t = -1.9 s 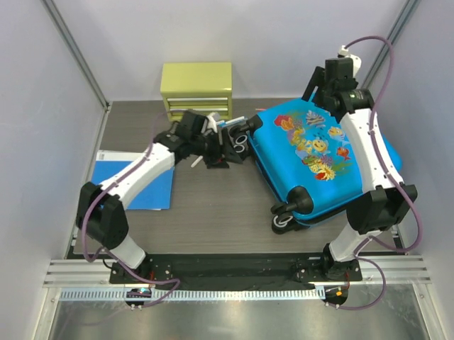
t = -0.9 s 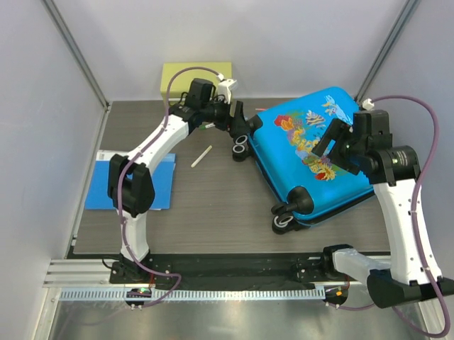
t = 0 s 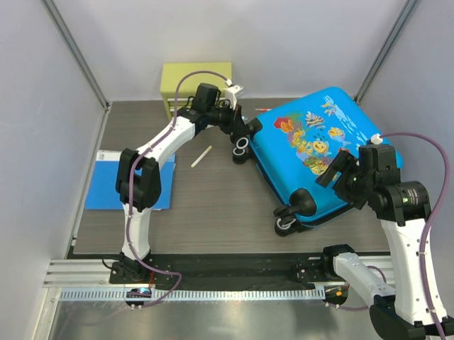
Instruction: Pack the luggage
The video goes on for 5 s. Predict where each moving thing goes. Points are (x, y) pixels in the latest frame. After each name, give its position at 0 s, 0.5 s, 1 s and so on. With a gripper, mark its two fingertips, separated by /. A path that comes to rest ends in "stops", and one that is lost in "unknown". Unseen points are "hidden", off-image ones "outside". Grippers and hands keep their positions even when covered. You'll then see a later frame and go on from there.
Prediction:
blue fish-print suitcase: (319, 157) (314, 160) (300, 155) (307, 150) (315, 145) (322, 141) (322, 141) (322, 141) (322, 141) (319, 138) (316, 136)
robot's left gripper: (248, 132)/(249, 133) (239, 146)/(241, 148) (226, 159)/(229, 160) (235, 166)/(238, 167) (275, 187)/(276, 188) (249, 174)/(263, 179) (218, 182)/(234, 185) (213, 187)/(229, 190) (211, 190)/(228, 192) (215, 191)/(230, 194) (231, 185)/(245, 189)
robot's right gripper: (318, 180)/(339, 195) (317, 195)/(337, 210) (315, 186)/(335, 201) (327, 153)/(350, 165) (324, 133)/(349, 143) (285, 169)/(308, 174) (277, 191)/(301, 193) (273, 198)/(296, 199) (277, 197)/(293, 196) (263, 177)/(278, 177) (255, 173)/(270, 173)

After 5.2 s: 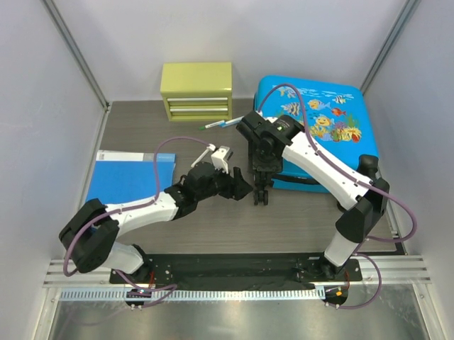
blue fish-print suitcase: (316, 136) (317, 137) (318, 137) (318, 137) (318, 137) (319, 138) (323, 140) (327, 142) (330, 144) stops
robot's left gripper: (239, 182)/(252, 187) (249, 180)/(261, 186) (250, 176)/(262, 181) (256, 177)/(265, 180) (260, 178)/(267, 179) (265, 179)/(265, 179) (261, 179)/(262, 179) (266, 177)/(266, 177) (260, 155)/(260, 155) (262, 166)/(269, 168) (267, 176)/(273, 182)
robot's right gripper: (256, 172)/(271, 173) (259, 173)/(274, 174) (260, 174)/(275, 176) (261, 174)/(275, 177) (261, 175)/(276, 178) (263, 175)/(277, 178) (274, 182)/(289, 186) (283, 188)/(298, 193) (286, 195)/(302, 199) (286, 195)/(302, 199) (287, 199)/(303, 203)

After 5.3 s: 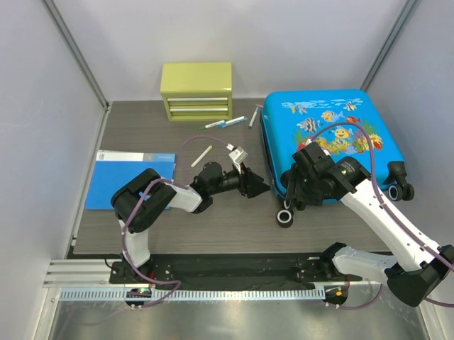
blue fish-print suitcase: (331, 147) (331, 147) (331, 147) (332, 147) (333, 147) (335, 147) (337, 145) (333, 139) (324, 140) (321, 141) (318, 142)
robot's left gripper: (264, 180)/(270, 187) (268, 180)/(273, 187) (274, 182)/(278, 188) (278, 187)/(278, 187) (277, 183)/(277, 183) (274, 171)/(275, 171) (273, 165)/(273, 165) (269, 149)/(269, 149) (257, 148)/(257, 148) (249, 157)/(250, 157) (250, 163)/(250, 163)
robot's right gripper: (287, 199)/(303, 203) (287, 199)/(303, 203) (287, 199)/(302, 203) (287, 199)/(303, 203) (288, 200)/(303, 204) (286, 195)/(301, 200) (284, 192)/(299, 197) (292, 206)/(294, 206) (295, 210)/(295, 210) (290, 195)/(305, 198) (264, 189)/(288, 191)

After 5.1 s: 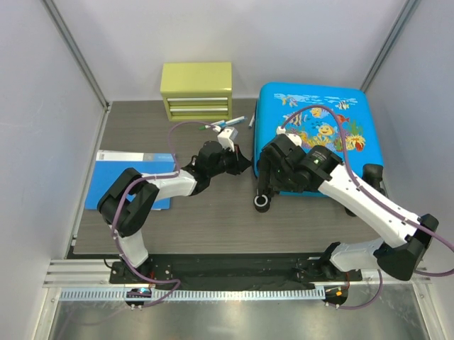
blue fish-print suitcase: (318, 142) (318, 142) (319, 141) (326, 142) (330, 144) (330, 144) (331, 144) (332, 143) (334, 142) (338, 141) (338, 142)
robot's left gripper: (250, 163)/(250, 163) (252, 162)/(252, 162) (254, 159)/(254, 159) (266, 160)/(266, 161) (266, 162)/(266, 162) (262, 160)/(262, 160) (262, 160)/(262, 160) (262, 155)/(262, 155) (261, 153)/(261, 153) (268, 147)/(268, 147) (266, 147)/(266, 147)
robot's right gripper: (260, 186)/(284, 188) (255, 186)/(273, 188) (263, 185)/(278, 186) (276, 188)/(291, 189) (277, 190)/(292, 192) (275, 190)/(290, 192) (273, 190)/(288, 193) (274, 184)/(289, 188) (277, 183)/(291, 187) (279, 178)/(293, 183) (275, 181)/(290, 184)

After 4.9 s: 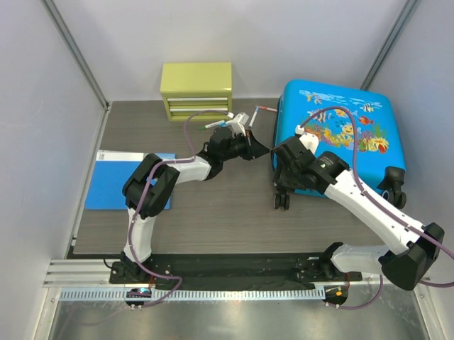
blue fish-print suitcase: (338, 142) (338, 142) (336, 144) (336, 144) (336, 144) (335, 144) (329, 143) (303, 136) (302, 132) (322, 130) (325, 130)
robot's left gripper: (266, 148)/(266, 148) (267, 148)/(267, 148) (210, 126)/(222, 121) (229, 141)/(243, 138) (233, 141)/(247, 139) (236, 143)/(249, 140) (236, 146)/(249, 142) (228, 142)/(240, 138) (234, 140)/(246, 136) (267, 160)/(278, 159) (247, 166)/(258, 164)
robot's right gripper: (277, 180)/(291, 184) (273, 186)/(287, 189) (263, 182)/(290, 184) (334, 124)/(360, 137) (394, 122)/(416, 140) (381, 125)/(399, 145) (372, 129)/(391, 146) (334, 120)/(355, 133) (335, 111)/(357, 124) (329, 94)/(351, 103) (303, 122)/(327, 129)

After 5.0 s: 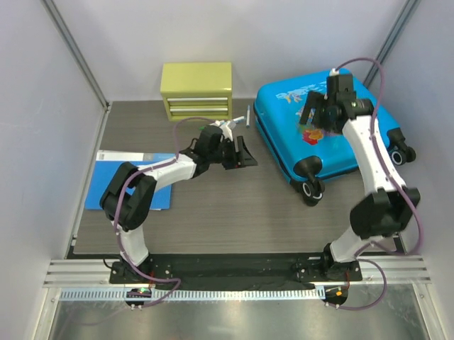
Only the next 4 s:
blue fish-print suitcase: (326, 130) (326, 130) (326, 130) (327, 130) (333, 130) (338, 130) stops
robot's left gripper: (247, 166)/(258, 164) (243, 162)/(253, 160) (244, 160)/(254, 159) (246, 162)/(255, 160) (266, 166)/(275, 168) (274, 161)/(281, 164) (280, 156)/(286, 160) (285, 157)/(290, 162) (289, 157)/(291, 159)
robot's right gripper: (303, 123)/(327, 129) (309, 180)/(334, 183) (300, 184)/(324, 187) (301, 184)/(314, 182) (311, 174)/(328, 172) (312, 173)/(329, 172) (313, 172)/(330, 172) (311, 173)/(327, 174) (309, 173)/(326, 174)

